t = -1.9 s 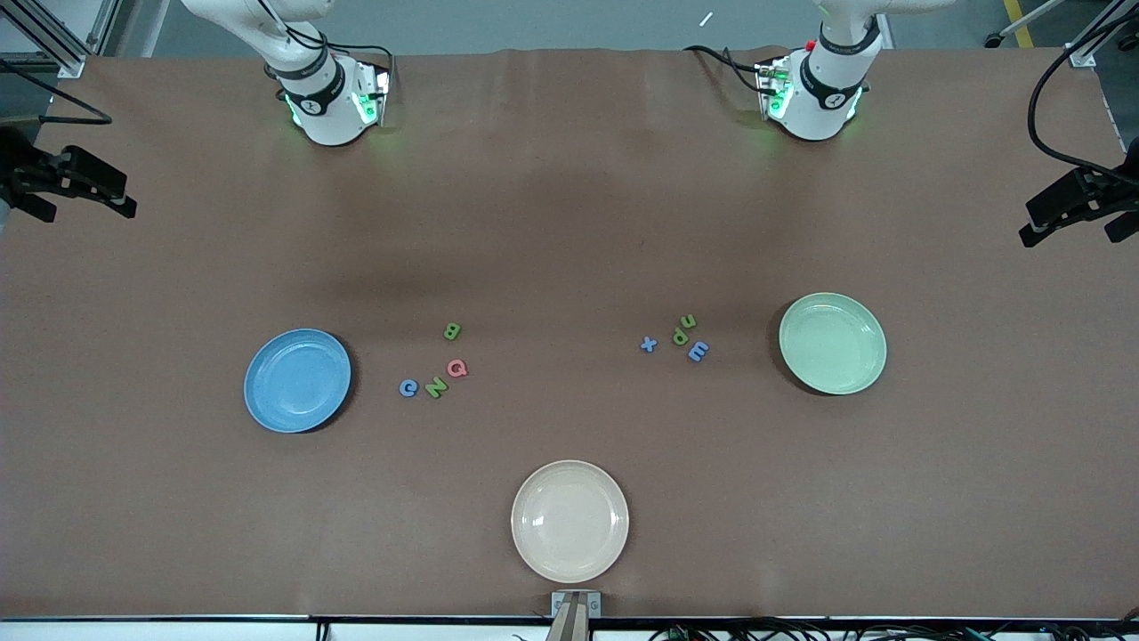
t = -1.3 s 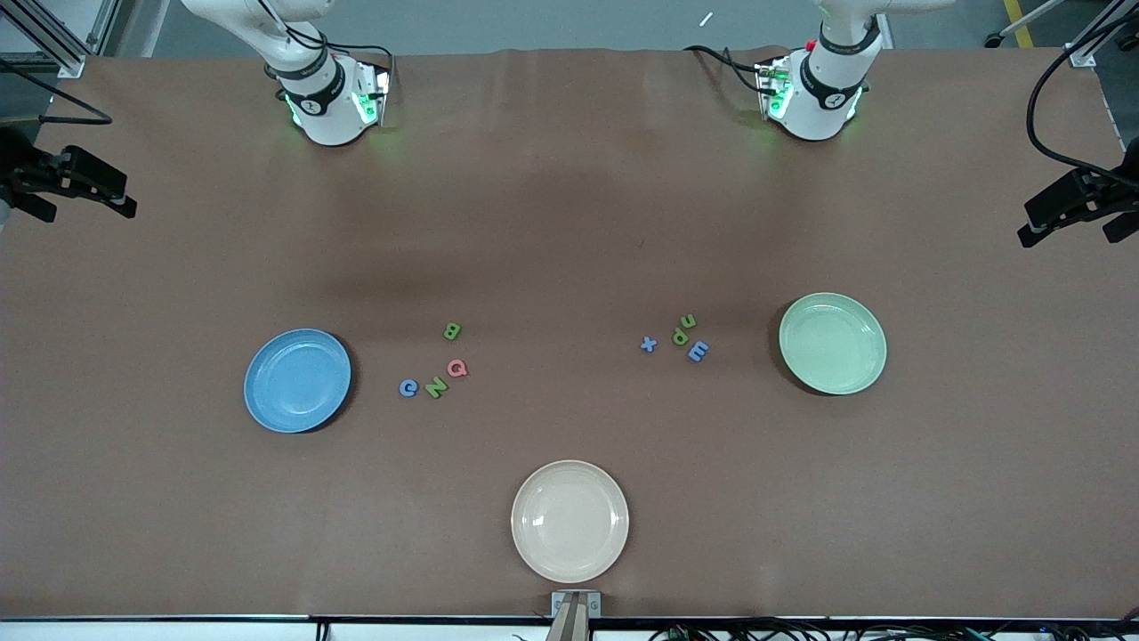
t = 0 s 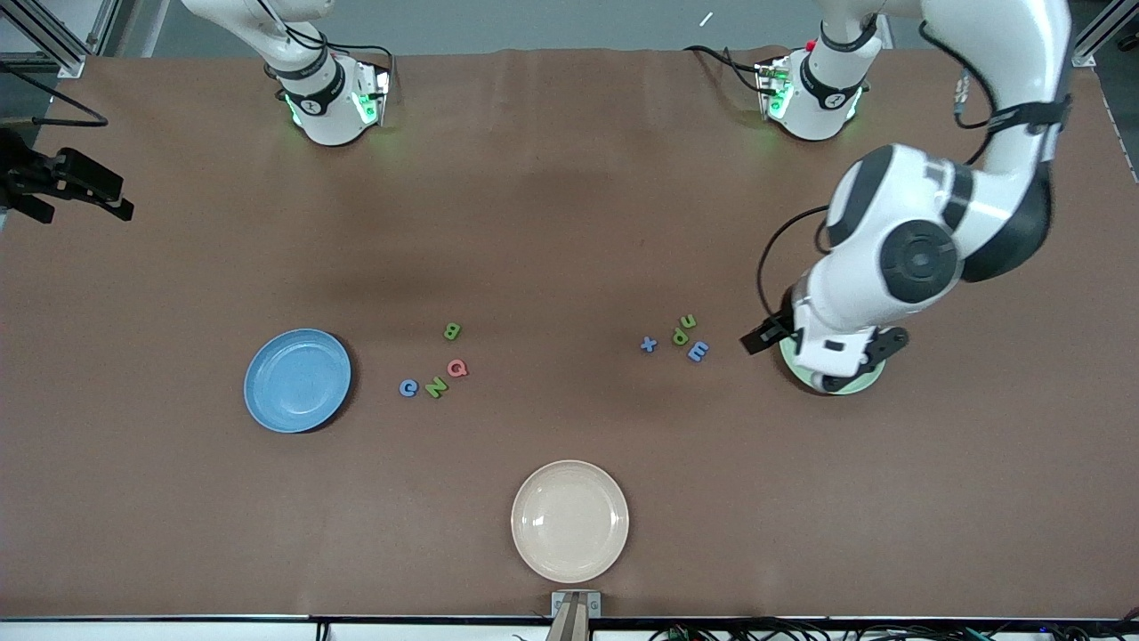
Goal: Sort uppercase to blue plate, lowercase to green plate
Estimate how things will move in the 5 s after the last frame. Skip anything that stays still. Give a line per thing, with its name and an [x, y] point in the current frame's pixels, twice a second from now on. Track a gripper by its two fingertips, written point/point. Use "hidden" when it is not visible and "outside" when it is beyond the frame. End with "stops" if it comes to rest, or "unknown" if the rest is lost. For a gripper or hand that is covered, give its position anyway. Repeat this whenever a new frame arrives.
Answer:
blue letter G: [409, 386] [409, 386] [409, 386] [409, 386] [409, 386] [409, 386] [409, 386] [409, 386] [409, 386] [393, 388] [329, 391]
robot's left gripper: [754, 340]/[801, 309] [692, 361]/[729, 326] [684, 370]/[716, 336] [681, 364]/[711, 332] [682, 364]/[709, 336] [685, 362]/[705, 341] [687, 360]/[700, 347] [713, 357]/[727, 345] [785, 340]/[803, 331] [828, 327]/[847, 322] [841, 322]/[861, 318]
robot's right gripper: [56, 217]/[129, 214] [61, 230]/[132, 229] [112, 319]/[173, 321] [232, 361]/[280, 385] [325, 374]/[360, 403] [374, 369]/[402, 397] [391, 376]/[412, 398] [397, 379]/[412, 396] [404, 381]/[415, 393] [390, 381]/[403, 392] [315, 387]/[330, 398]

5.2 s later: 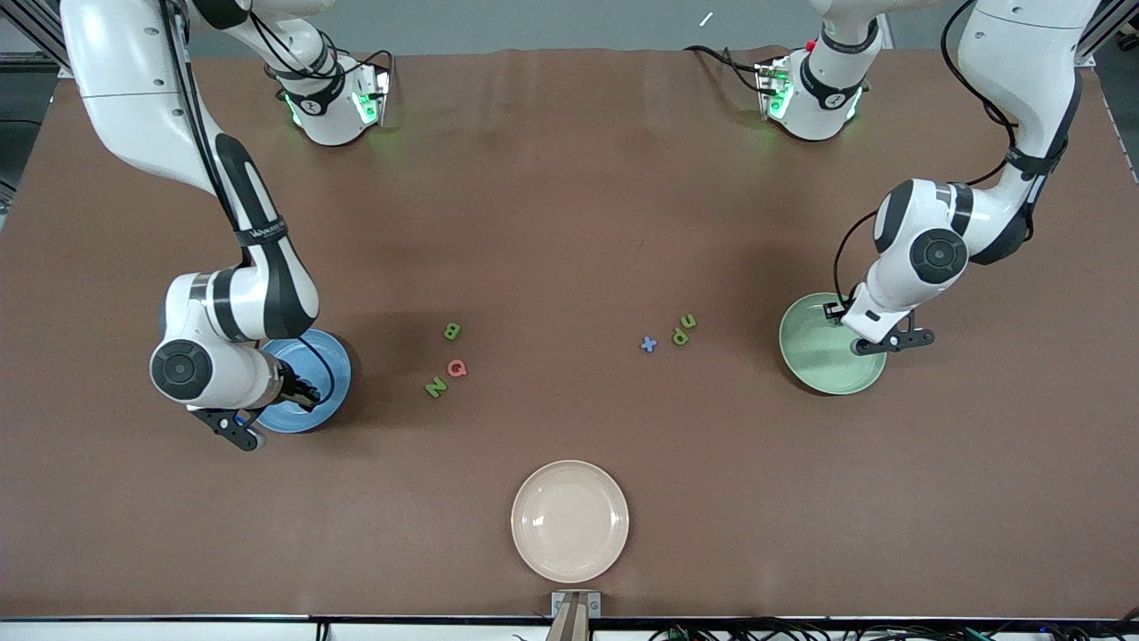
green letter N: [436, 386] [436, 386] [436, 386] [436, 386] [436, 386] [436, 386] [434, 387] [393, 390] [323, 383] [330, 365] [331, 363]
robot's left gripper: [838, 321]/[857, 317] [835, 321]/[854, 317] [818, 325]/[852, 321] [763, 335]/[810, 327] [672, 359]/[708, 331] [635, 368]/[664, 335] [632, 363]/[659, 333] [636, 357]/[654, 337] [642, 355]/[650, 346] [695, 349]/[705, 341] [782, 325]/[794, 320]
robot's right gripper: [297, 382]/[312, 392] [303, 375]/[316, 384] [296, 365]/[324, 384] [345, 368]/[381, 397] [409, 375]/[441, 405] [420, 378]/[445, 401] [427, 384]/[438, 395] [382, 391]/[395, 402] [305, 386]/[320, 394] [318, 364]/[332, 372] [316, 361]/[335, 372]

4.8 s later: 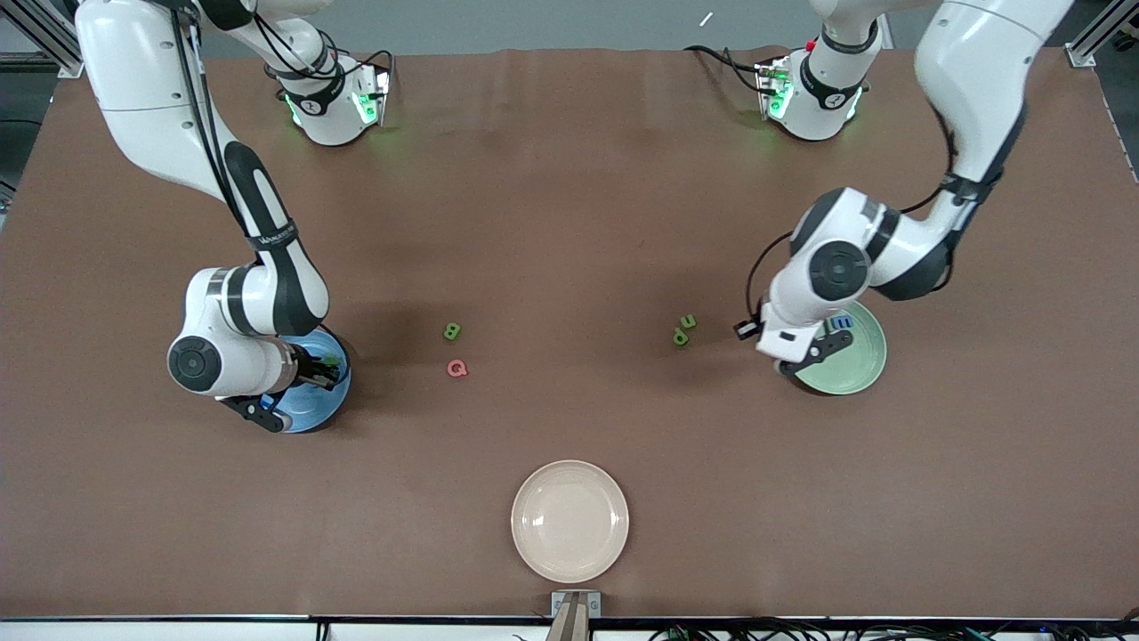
red letter Q: [457, 369] [457, 369] [457, 369] [457, 369] hidden [457, 369] [457, 369] [456, 367] hidden hidden [288, 365]
robot's left gripper: [750, 331]/[762, 325] [799, 327]/[812, 323] [801, 329]/[814, 327] [799, 325]/[812, 322] [799, 325]/[823, 320] [791, 338]/[838, 327] [696, 317]/[745, 313] [671, 309]/[713, 306] [672, 313]/[708, 313] [677, 321]/[707, 322] [678, 325]/[700, 325]
robot's right gripper: [318, 363]/[333, 371] [301, 358]/[337, 378] [348, 362]/[393, 378] [401, 364]/[447, 376] [432, 364]/[475, 376] [438, 364]/[479, 376] [443, 365]/[475, 375] [450, 363]/[468, 368] [425, 366]/[444, 372] [320, 368]/[341, 371] [283, 363]/[303, 363]

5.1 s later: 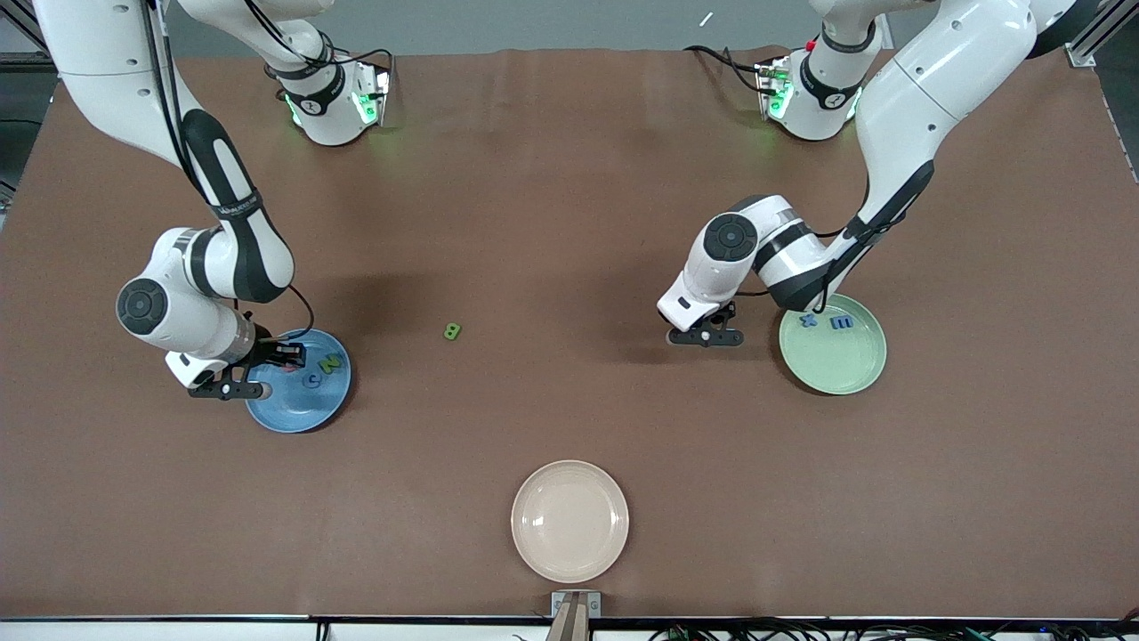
robot's left gripper: [678, 325]/[698, 326] [682, 326]/[693, 326] [685, 327]/[693, 327] [682, 328]/[702, 328] [681, 326]/[703, 326] [677, 318]/[698, 318] [679, 316]/[692, 316] [698, 318]/[711, 318] [777, 347]/[792, 347] [842, 350]/[856, 351] [847, 350]/[861, 352]
robot's right gripper: [282, 362]/[302, 362] [289, 359]/[309, 359] [284, 351]/[321, 351] [305, 349]/[351, 353] [397, 333]/[441, 345] [427, 336]/[467, 350] [437, 337]/[467, 348] [443, 331]/[472, 342] [444, 330]/[470, 340] [451, 330]/[463, 335] [429, 338]/[442, 343]

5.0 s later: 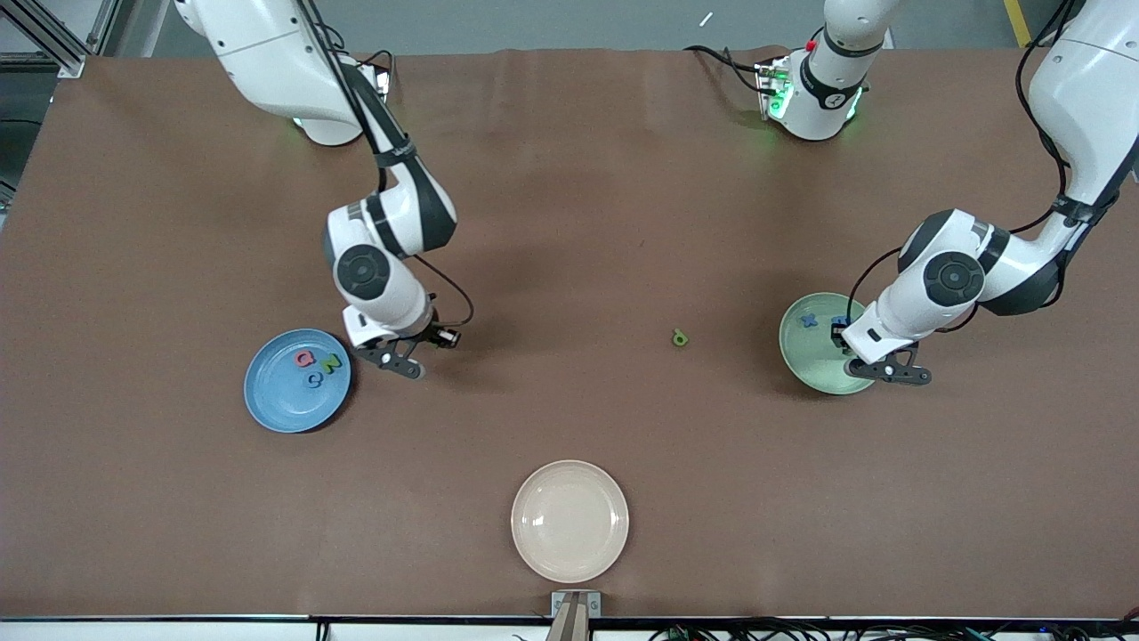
robot's left gripper: [848, 350]/[862, 352] [846, 354]/[860, 356] [833, 355]/[870, 361] [777, 359]/[826, 358] [693, 366]/[733, 343] [675, 364]/[707, 332] [666, 354]/[691, 325] [669, 349]/[692, 323] [669, 347]/[689, 325] [673, 343]/[683, 332] [674, 342]/[683, 333]
robot's right gripper: [432, 337]/[444, 342] [325, 373]/[338, 376] [321, 388]/[334, 391] [316, 390]/[341, 395] [285, 381]/[333, 388] [242, 374]/[295, 382] [140, 324]/[203, 330] [85, 304]/[152, 305] [56, 296]/[128, 298] [53, 264]/[126, 265] [61, 260]/[132, 260]

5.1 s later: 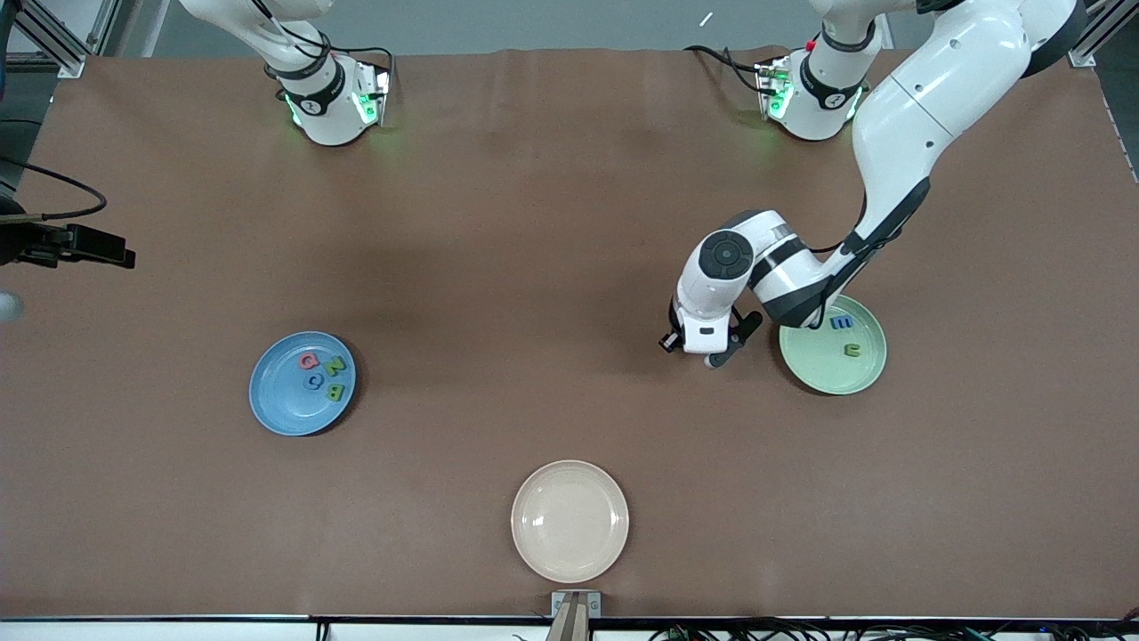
robot's left gripper: [676, 343]/[684, 334] [720, 352]/[730, 344] [780, 343]/[792, 337] [816, 339]/[829, 334] [820, 344]/[833, 340] [817, 349]/[829, 345] [816, 354]/[837, 346] [817, 366]/[862, 351] [817, 374]/[861, 359] [810, 368]/[857, 359] [802, 364]/[849, 356]
robot's right gripper: [61, 260]/[131, 260] [50, 257]/[120, 258] [58, 254]/[128, 254] [54, 240]/[124, 240] [51, 226]/[122, 226] [47, 221]/[118, 221] [42, 216]/[114, 216] [31, 222]/[105, 222] [40, 218]/[112, 218] [50, 220]/[121, 220] [48, 222]/[119, 222]

